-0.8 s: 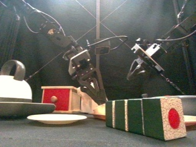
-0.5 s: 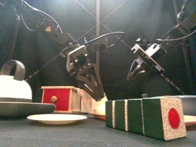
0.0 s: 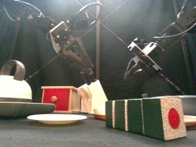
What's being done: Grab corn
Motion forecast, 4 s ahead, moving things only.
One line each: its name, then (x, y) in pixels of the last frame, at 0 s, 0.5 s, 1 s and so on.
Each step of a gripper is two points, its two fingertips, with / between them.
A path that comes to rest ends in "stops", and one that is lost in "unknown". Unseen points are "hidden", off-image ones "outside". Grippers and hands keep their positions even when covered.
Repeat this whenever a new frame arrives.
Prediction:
left gripper: (93, 73)/(93, 80) (76, 44)/(78, 55) (70, 42)/(73, 53) (64, 40)/(67, 51) (58, 38)/(62, 50) (57, 40)/(61, 52) stops
right gripper: (125, 79)/(127, 79) (118, 72)/(121, 73) (123, 73)/(126, 73) (128, 73)/(131, 73) (134, 73)/(137, 73) (146, 83)/(152, 85) (154, 94)/(168, 96) (157, 104)/(173, 107) (160, 106)/(171, 107)

